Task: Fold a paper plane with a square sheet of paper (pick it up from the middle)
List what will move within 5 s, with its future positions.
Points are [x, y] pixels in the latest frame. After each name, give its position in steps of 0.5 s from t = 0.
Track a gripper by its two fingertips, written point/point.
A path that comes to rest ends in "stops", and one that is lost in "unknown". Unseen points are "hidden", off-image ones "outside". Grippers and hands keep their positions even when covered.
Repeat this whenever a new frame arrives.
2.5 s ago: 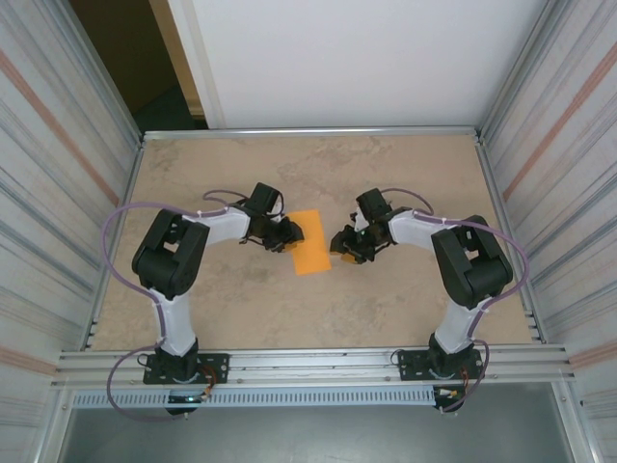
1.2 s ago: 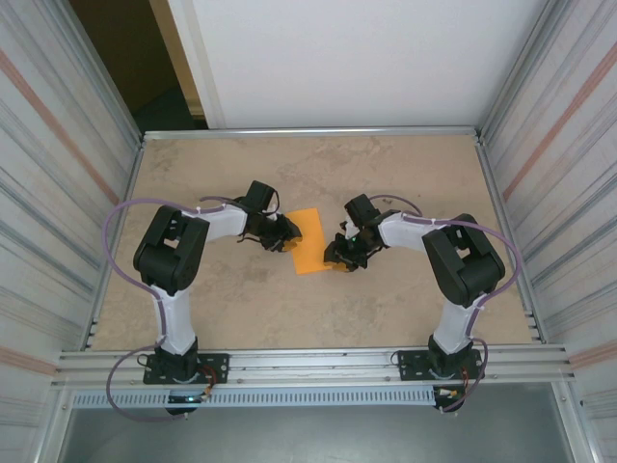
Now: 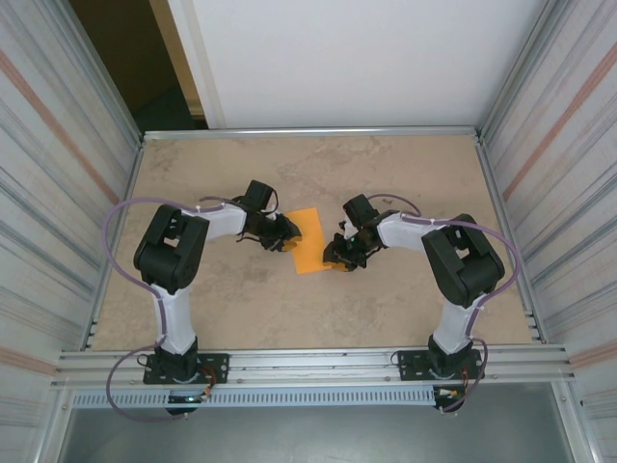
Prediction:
robot's left gripper: [296, 245]/[301, 241] [296, 245]/[301, 241] [296, 245]/[301, 240] [296, 245]/[301, 240] [296, 245]/[301, 240] [296, 245]/[301, 240] [296, 245]/[301, 241] [296, 245]/[301, 241] [296, 245]/[301, 240] [297, 243]/[302, 238] [310, 230]/[315, 226]
robot's right gripper: [325, 263]/[333, 266] [327, 262]/[334, 265] [326, 264]/[333, 267] [323, 263]/[329, 265] [320, 254]/[327, 257] [323, 250]/[331, 254] [324, 257]/[333, 262] [322, 262]/[330, 265] [323, 257]/[327, 259] [328, 258]/[328, 258] [338, 257]/[338, 258]

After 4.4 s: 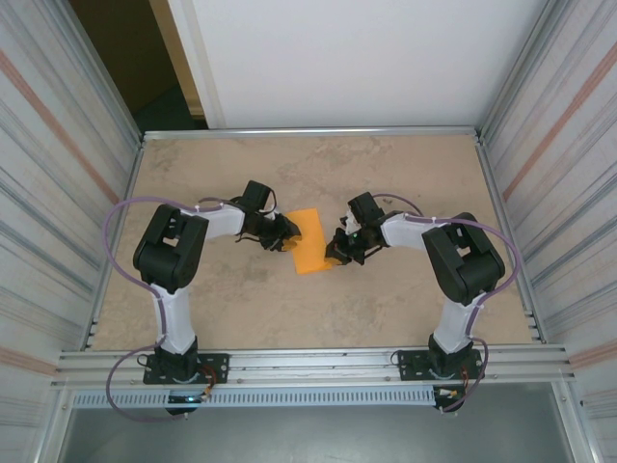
robot's left gripper: [296, 244]/[301, 239] [307, 230]/[312, 226] [309, 235]/[314, 232] [308, 236]/[312, 233] stops
robot's right gripper: [325, 258]/[326, 258] [338, 257]/[338, 257] [337, 258]/[337, 259] [328, 255]/[328, 255] [318, 253]/[318, 253] [315, 249]/[316, 249] stops

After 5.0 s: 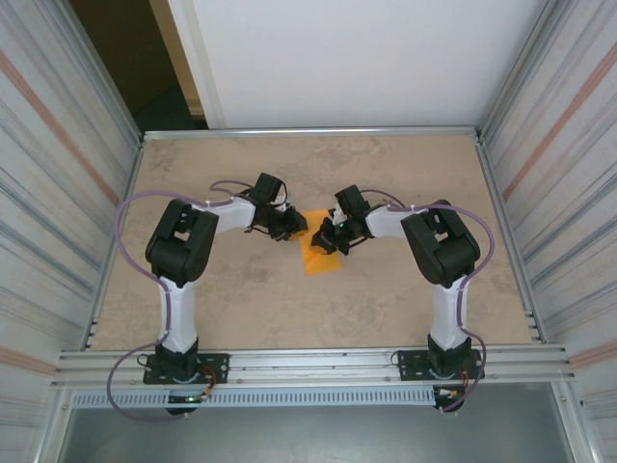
robot's left gripper: [304, 234]/[308, 231] [304, 234]/[308, 231] [288, 221]/[294, 216] [287, 232]/[292, 228] [304, 240]/[305, 240] stops

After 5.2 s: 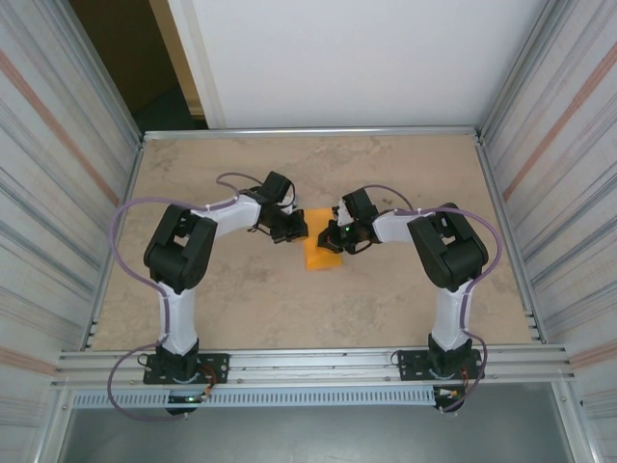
robot's left gripper: [307, 237]/[308, 237] [317, 251]/[319, 250] [317, 256]/[319, 256] [315, 259]/[317, 259] [312, 260]/[314, 260] [312, 260]/[312, 260] [312, 260]/[312, 260] [312, 259]/[313, 259] [313, 258]/[313, 258] [316, 254]/[317, 254] [321, 253]/[321, 252]
robot's right gripper: [318, 246]/[318, 246] [318, 246]/[319, 246] [319, 246]/[319, 246] [319, 246]/[319, 246] [319, 246]/[319, 246] [320, 244]/[320, 244] [318, 250]/[318, 250] [342, 230]/[342, 230] [324, 239]/[324, 239] [324, 245]/[325, 245] [324, 245]/[325, 245]

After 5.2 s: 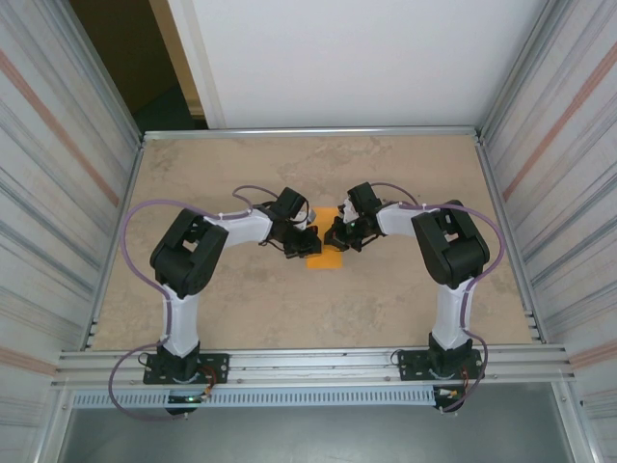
orange folded paper: [323, 238] [323, 238] [323, 238] [323, 237] [324, 236] [324, 235] [323, 235] [323, 233] [324, 231] [324, 218] [321, 199]
robot's left gripper: [321, 254]/[321, 254] [319, 257]/[320, 257] [302, 272]/[302, 272] [309, 247]/[313, 246] [315, 235]/[319, 233] [310, 236]/[314, 234] [309, 236]/[313, 233] [309, 236]/[313, 233] [308, 236]/[313, 232] [284, 215]/[297, 201] [307, 210]/[318, 198]
robot's right gripper: [324, 245]/[325, 245] [325, 245]/[325, 246] [325, 245]/[325, 245] [323, 229]/[329, 232] [333, 232]/[341, 238] [330, 235]/[335, 240] [331, 232]/[337, 237] [326, 231]/[329, 235] [322, 239]/[323, 240] [329, 208]/[329, 208] [324, 191]/[325, 191]

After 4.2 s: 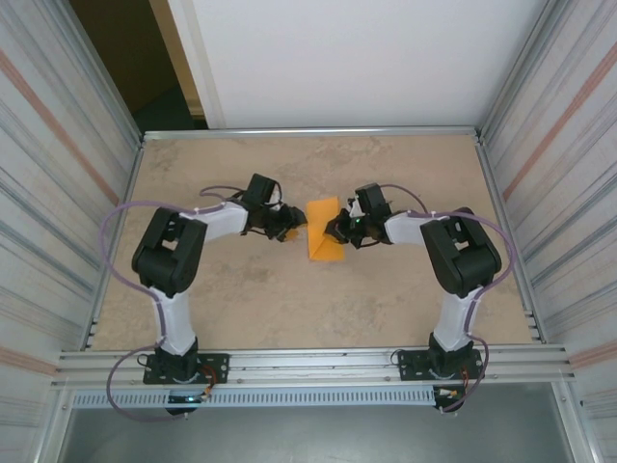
orange folded paper: [325, 230] [323, 210] [321, 191] [314, 190] [306, 194] [301, 203] [295, 213] [290, 223] [289, 225] [305, 226] [319, 228]
robot's left gripper: [298, 232]/[306, 225] [291, 211]/[304, 196] [311, 206]/[319, 196] [316, 201]/[317, 199] [307, 205]/[308, 205] [276, 204]/[277, 205] [292, 231]/[298, 234] [285, 233]/[303, 230] [242, 240]/[265, 224] [249, 235]/[270, 219] [280, 241]/[297, 231]
robot's right gripper: [324, 232]/[325, 232] [329, 196]/[329, 196] [323, 190]/[324, 190] [327, 188]/[329, 192] [352, 190]/[360, 200] [370, 195]/[382, 206] [381, 204]/[393, 215] [351, 216]/[362, 224] [290, 231]/[298, 234] [299, 238]/[307, 241] [330, 237]/[337, 239]

